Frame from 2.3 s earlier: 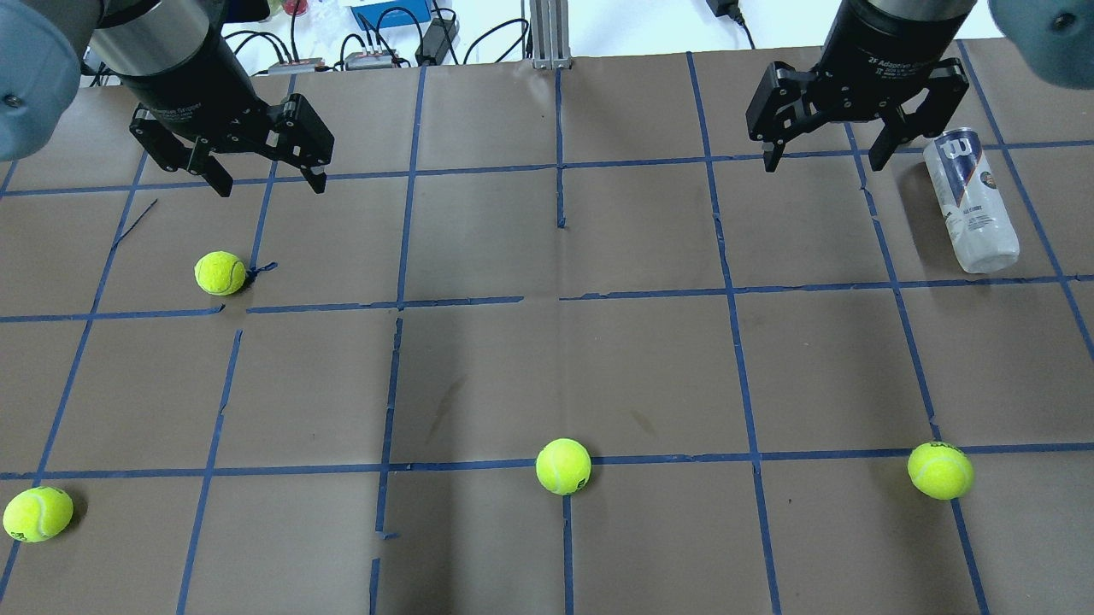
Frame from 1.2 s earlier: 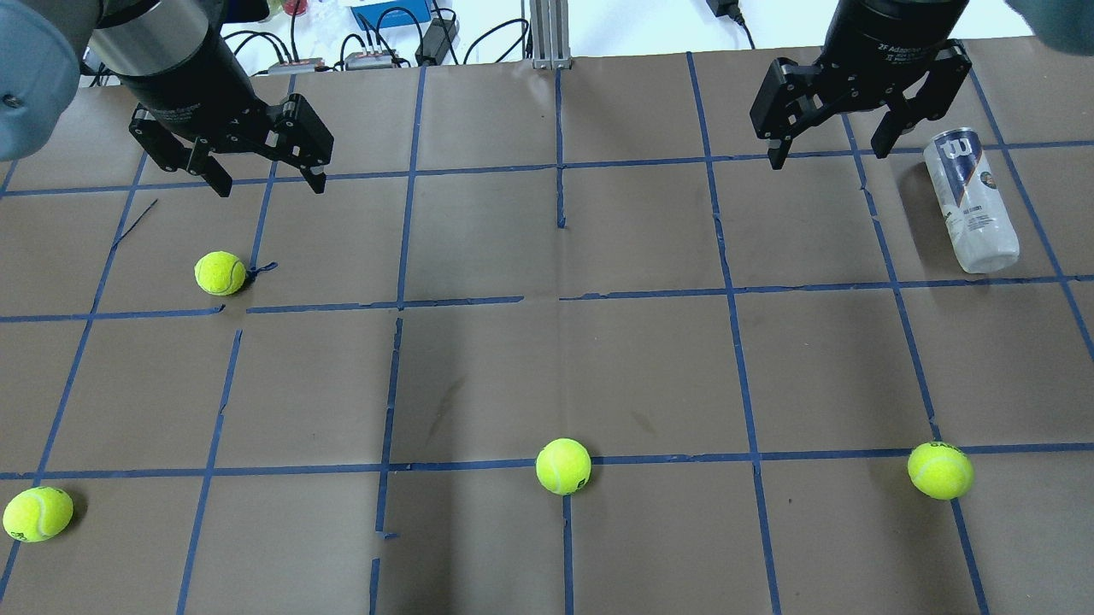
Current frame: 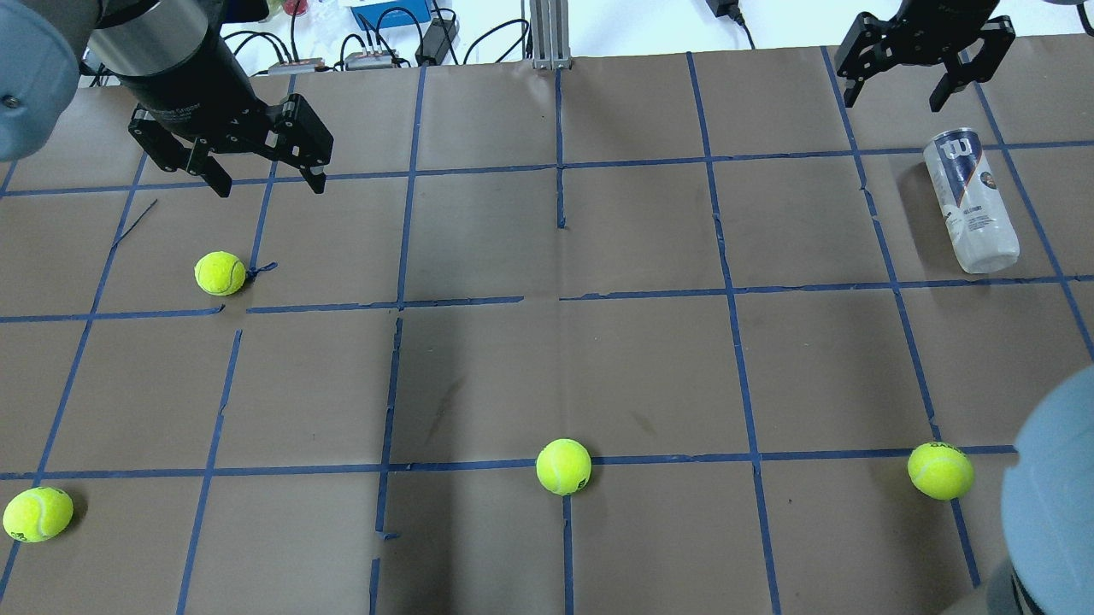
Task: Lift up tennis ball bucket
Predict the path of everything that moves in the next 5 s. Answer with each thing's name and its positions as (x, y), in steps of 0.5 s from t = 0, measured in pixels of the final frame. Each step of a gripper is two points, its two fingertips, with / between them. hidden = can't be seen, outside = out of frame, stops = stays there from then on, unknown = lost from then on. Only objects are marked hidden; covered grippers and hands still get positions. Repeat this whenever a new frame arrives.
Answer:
clear tennis ball can with white and blue label: (971, 200) (971, 200) (971, 200) (971, 200) (970, 201) (953, 197) (920, 186) (886, 175) (752, 177) (600, 204) (556, 242)
robot's right gripper: (853, 101)/(933, 105) (922, 113)/(994, 121) (910, 153)/(975, 162) (920, 164)/(985, 167) (927, 170)/(993, 172) (928, 181)/(990, 182) (934, 189)/(976, 189) (890, 165)/(915, 160) (726, 175)/(742, 164) (564, 214)/(573, 196) (487, 280)/(490, 261)

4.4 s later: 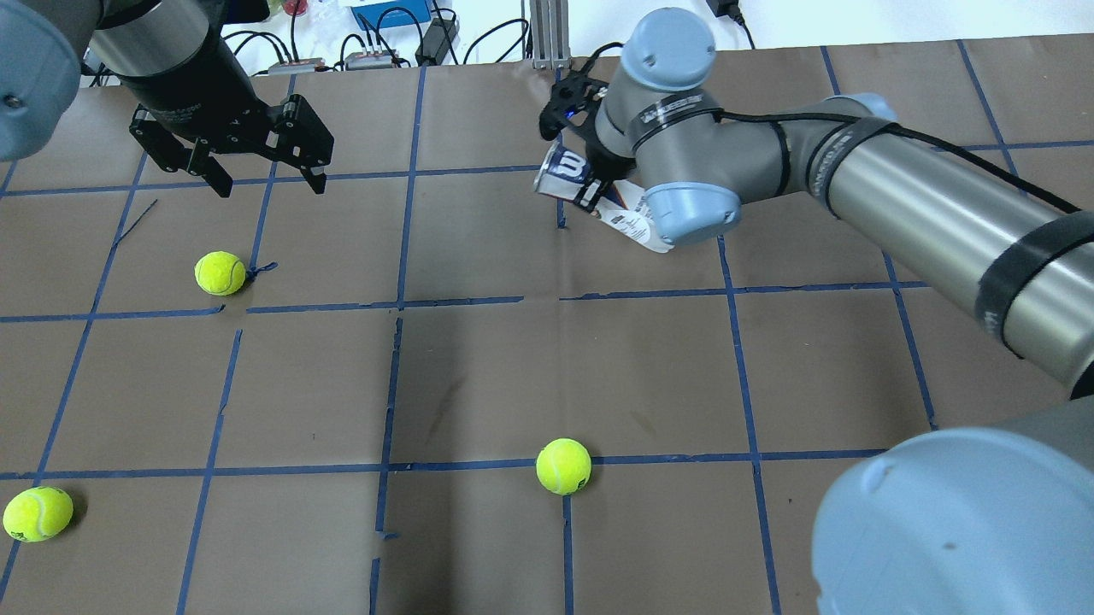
clear tennis ball can with white and blue label: (607, 198) (563, 237) (519, 275) (499, 289) (499, 298) (499, 327) (497, 316) (499, 329) (504, 319) stops
robot's left gripper: (232, 190)/(319, 187) (232, 190)/(319, 187) (232, 190)/(319, 187) (232, 190)/(319, 187) (233, 188)/(319, 184) (286, 208)/(363, 199) (346, 254)/(408, 246) (377, 258)/(424, 255) (412, 283)/(446, 268) (434, 308)/(464, 291) (450, 309)/(471, 292)
robot's right gripper: (585, 203)/(595, 186) (491, 276)/(495, 256) (477, 294)/(482, 263) (474, 297)/(488, 240) (573, 242)/(602, 187) (729, 178)/(776, 135) (791, 117)/(851, 80) (833, 136)/(919, 109) (828, 153)/(923, 143) (846, 134)/(941, 125) (845, 136)/(940, 128)

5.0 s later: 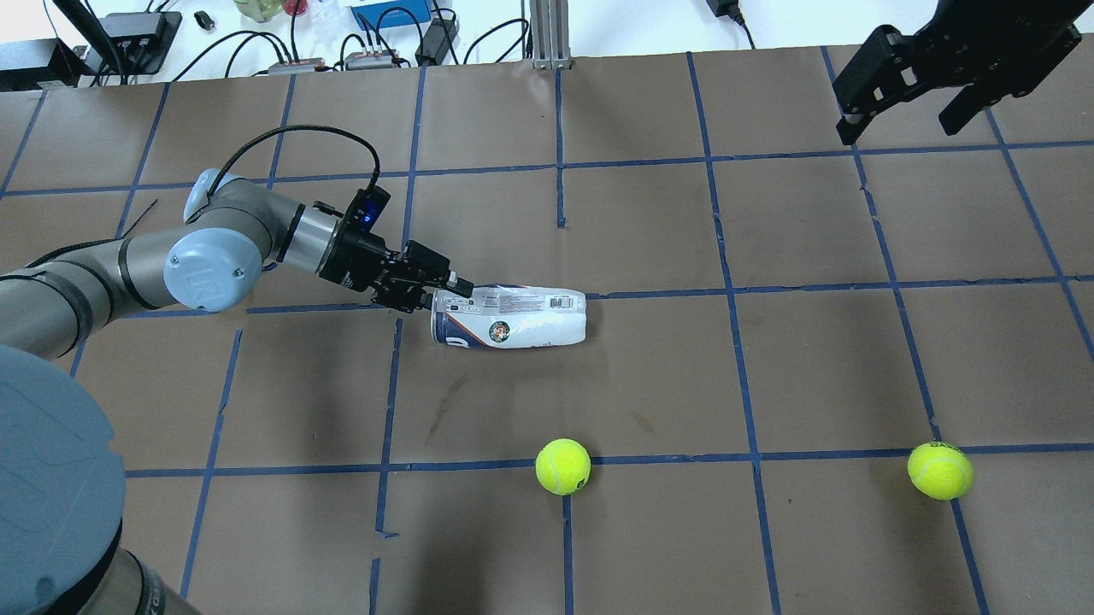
clear tennis ball can with white and blue label: (509, 318) (512, 312) (513, 270) (481, 195) (465, 166) (466, 150) (474, 153) (484, 169) (482, 175) stops
robot's left gripper: (451, 308)/(471, 291) (458, 297)/(460, 294) (462, 251)/(463, 249) (437, 167)/(439, 164) (446, 118)/(450, 117) (476, 107)/(479, 107) (486, 119)/(490, 120) (498, 136)/(501, 137) (497, 147)/(505, 150) (480, 140)/(521, 155) (465, 120)/(528, 143)

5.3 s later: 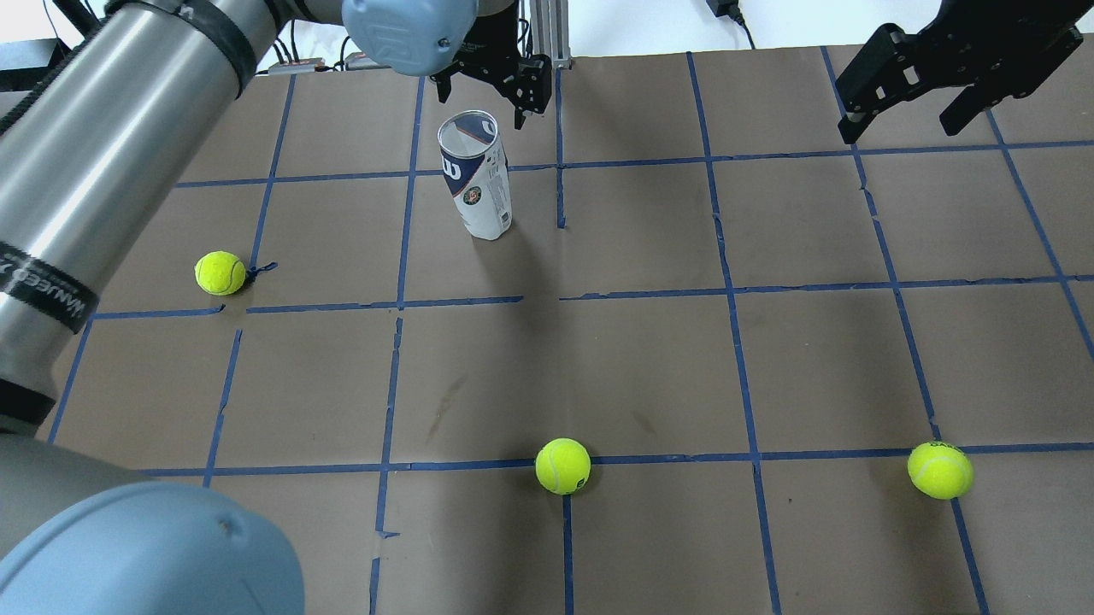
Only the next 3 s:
robot's left gripper: (445, 98)/(513, 122) (358, 86)/(436, 103) (272, 152)/(354, 155) (250, 170)/(332, 164) (250, 176)/(332, 172) stops
robot's right gripper: (847, 135)/(941, 128) (847, 135)/(941, 128) (848, 135)/(942, 128) (845, 136)/(941, 129) (808, 152)/(907, 143) (782, 182)/(876, 166) (779, 184)/(873, 169)

